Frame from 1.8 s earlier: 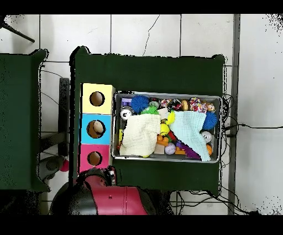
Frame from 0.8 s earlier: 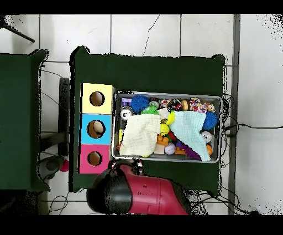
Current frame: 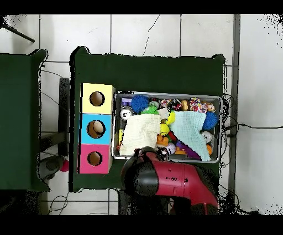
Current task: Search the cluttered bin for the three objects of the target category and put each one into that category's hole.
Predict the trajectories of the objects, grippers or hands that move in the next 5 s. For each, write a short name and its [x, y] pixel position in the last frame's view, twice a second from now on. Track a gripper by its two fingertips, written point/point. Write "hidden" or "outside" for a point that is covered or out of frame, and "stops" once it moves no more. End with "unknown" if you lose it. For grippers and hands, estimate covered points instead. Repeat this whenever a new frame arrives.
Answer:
gripper: [152, 147]/[162, 146] [162, 139]/[171, 138] [162, 136]/[171, 135] [164, 137]/[173, 136] [173, 136]/[182, 136] [179, 137]/[189, 136] [184, 129]/[193, 128] [196, 115]/[206, 115] [204, 105]/[214, 105] [210, 97]/[220, 97] [206, 94]/[216, 93]

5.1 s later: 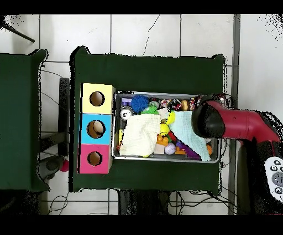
gripper: [205, 94]/[215, 93] [203, 98]/[212, 97] [207, 100]/[216, 100] [209, 99]/[218, 98] [205, 98]/[214, 97] [201, 99]/[210, 98] [202, 99]/[210, 98] [203, 98]/[212, 97] [204, 98]/[213, 97] [205, 99]/[214, 97] [209, 98]/[215, 97]

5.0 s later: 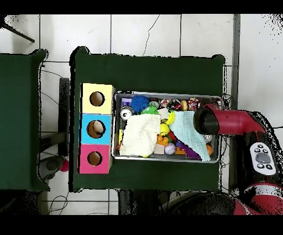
green plastic cup: hidden hidden [0, 133] [8, 141] stops
gripper: [209, 98]/[215, 97] [217, 103]/[217, 103] [216, 106]/[216, 106] [216, 109]/[216, 109] [215, 112]/[215, 112] [207, 112]/[216, 111] [207, 106]/[216, 105] [205, 104]/[214, 104] [203, 104]/[211, 103] [202, 104]/[211, 103] [206, 102]/[214, 101]

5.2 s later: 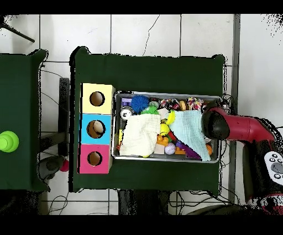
gripper: [209, 101]/[218, 100] [212, 100]/[220, 99] [212, 100]/[220, 99] [207, 101]/[216, 100] [204, 101]/[213, 100] [206, 108]/[215, 107] [206, 109]/[214, 108] [206, 107]/[215, 106] [212, 104]/[212, 104] [211, 104]/[211, 104] [204, 105]/[212, 105]

